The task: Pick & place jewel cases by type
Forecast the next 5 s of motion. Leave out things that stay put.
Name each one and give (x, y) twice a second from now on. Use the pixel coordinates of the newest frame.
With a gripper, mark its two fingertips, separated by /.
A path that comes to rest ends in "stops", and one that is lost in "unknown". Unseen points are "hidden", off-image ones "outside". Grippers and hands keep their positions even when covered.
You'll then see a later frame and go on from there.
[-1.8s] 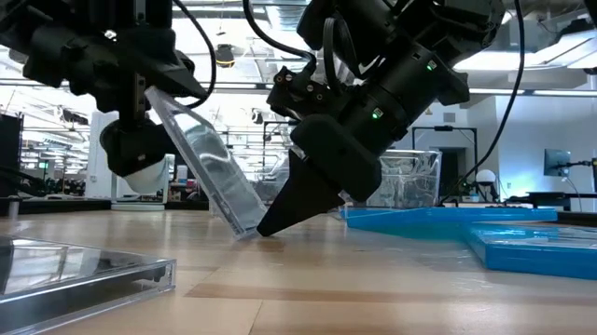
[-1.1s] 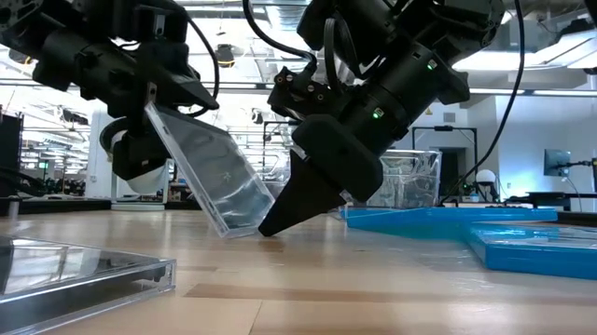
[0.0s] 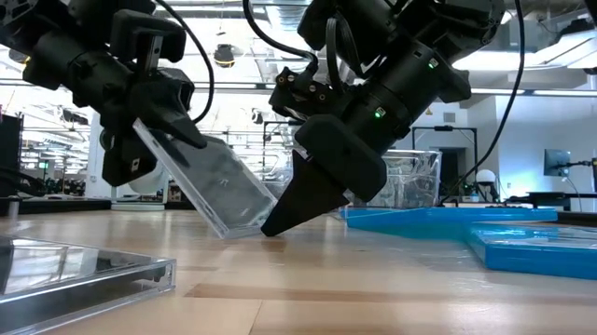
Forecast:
clear jewel case: (207, 181) (207, 182) (211, 180) (214, 178) (218, 172) (229, 151) (246, 130) (255, 102) (243, 124) (253, 146) (260, 162)
robot's left gripper: (200, 157)/(204, 144) (198, 157)/(200, 148) (203, 157)/(205, 150) (205, 152)/(206, 151) (207, 150)/(208, 149) (218, 128)/(218, 128) (235, 118)/(235, 117) (248, 91)/(248, 91) (234, 119)/(234, 119) (245, 136)/(245, 136) (256, 145)/(256, 145)
robot's right gripper: (268, 235)/(271, 231) (269, 236)/(272, 231) (269, 236)/(272, 232) (269, 237)/(272, 232) (269, 237)/(272, 232) (263, 234)/(265, 228) (261, 232)/(263, 226) (259, 230)/(261, 224) (260, 229)/(262, 224) (262, 231)/(265, 225) (269, 235)/(271, 229)

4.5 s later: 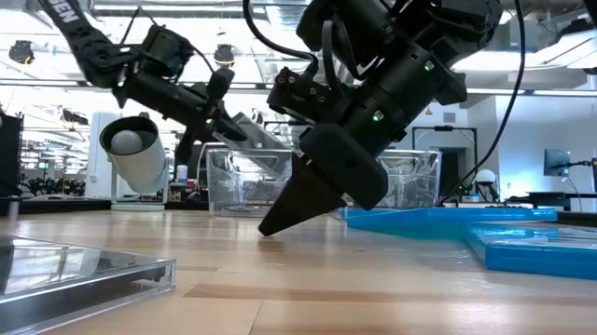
clear jewel case: (254, 148) (260, 163) (260, 168) (257, 174) (257, 178) (257, 179) (257, 177) (257, 175) (256, 173) (249, 174) (251, 179)
robot's left gripper: (248, 135)/(248, 135) (256, 145)/(256, 145) (254, 149)/(254, 148) (251, 152)/(256, 146) (247, 158)/(254, 151) (247, 158)/(249, 156) (246, 155)/(248, 154) (248, 147)/(249, 145) (244, 146)/(246, 145) (241, 150)/(246, 145) (235, 153)/(241, 149)
robot's right gripper: (263, 231)/(265, 226) (269, 235)/(271, 229) (270, 236)/(272, 230) stops

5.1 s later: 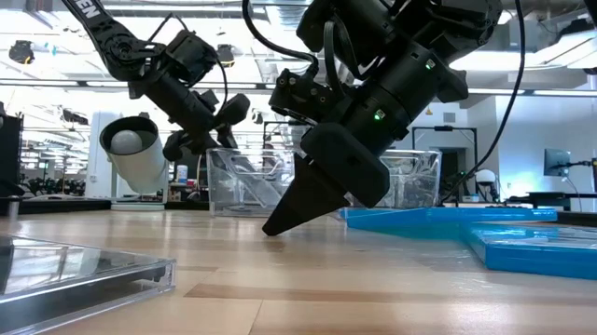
clear jewel case: (252, 181) (255, 203) stops
robot's left gripper: (234, 156)/(240, 153) (230, 163)/(236, 160) (240, 120)/(245, 116) (227, 73)/(227, 67) (215, 106)/(212, 99) (213, 77)/(207, 69) (230, 73)/(225, 68) (271, 87)/(267, 87) (342, 148)/(340, 152) (355, 157)/(353, 164) (355, 163)/(352, 170)
robot's right gripper: (272, 240)/(274, 234) (272, 239)/(274, 234) (269, 232)/(270, 226) (324, 99)/(324, 98) (428, 93)/(426, 90) (492, 132)/(490, 127) (518, 149)/(524, 148) (524, 132)/(529, 140) (526, 142)/(530, 149) (508, 166)/(518, 177) (494, 195)/(506, 204)

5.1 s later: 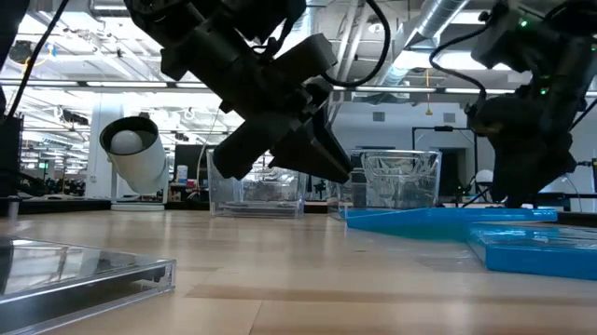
blue disc case: (449, 218) (450, 217) (446, 214) (449, 219) (451, 219) (459, 218) (465, 216) (467, 216) (470, 215) (466, 202) (460, 181)
robot's left gripper: (353, 166)/(350, 173) (354, 218)/(351, 226) (359, 221)/(357, 227) (340, 237)/(342, 236) (332, 241)/(336, 238) (354, 230)/(353, 234) (356, 229)/(355, 234) (358, 227)/(358, 233) (360, 226)/(360, 232) (357, 228)/(357, 234) (353, 227)/(355, 233)
robot's right gripper: (495, 200)/(508, 207) (496, 205)/(508, 214) (496, 217)/(506, 229) (493, 213)/(497, 224) (501, 214)/(500, 224) (508, 209)/(500, 220) (512, 207)/(523, 227) (505, 200)/(520, 223) (499, 209)/(515, 237) (485, 187)/(491, 209) (475, 150)/(474, 166)

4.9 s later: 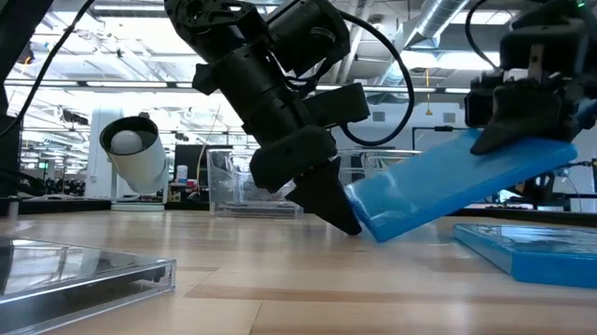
blue disc case: (460, 183) (462, 174) (456, 168) (448, 162) (446, 160) (442, 155) (438, 149) (437, 149) (433, 140) (426, 112) (415, 55)
robot's left gripper: (354, 227)/(355, 233) (356, 224)/(358, 229) (351, 211)/(354, 216) (306, 187)/(309, 194) (301, 188)/(305, 195) (294, 191)/(297, 198) (295, 190)/(298, 197) (295, 190)/(299, 197) (294, 190)/(298, 197) (258, 189)/(260, 198) (194, 144)/(196, 156)
robot's right gripper: (473, 156)/(473, 171) (481, 154)/(480, 161) (475, 155)/(474, 161) (470, 146)/(469, 152) (468, 145)/(466, 151) (464, 144)/(463, 150) (461, 132)/(459, 138) (461, 133)/(460, 138) (457, 121)/(455, 125) (453, 98)/(451, 102) (439, 40)/(438, 43)

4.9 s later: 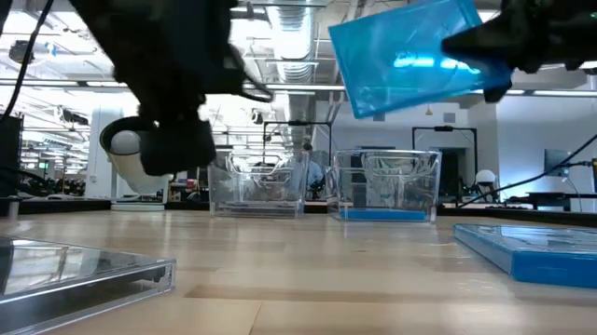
blue disc case: (418, 56) (406, 54) (387, 98) (382, 136) (382, 154) (379, 158) (378, 161) (382, 168) (382, 170) (384, 176) (390, 201)
robot's left gripper: (201, 152)/(203, 164) (189, 132)/(193, 144) (190, 130)/(195, 142) (188, 129)/(192, 141) (189, 128)/(194, 140) (190, 130)/(196, 141) stops
robot's right gripper: (442, 46)/(440, 50) (422, 44)/(423, 46) (395, 86)/(396, 85) (382, 123)/(383, 121) (385, 141)/(385, 138) (386, 158)/(385, 156) (377, 146)/(377, 142) (382, 152)/(380, 144) (383, 151)/(379, 138) (384, 156)/(378, 144) (384, 154)/(378, 146)

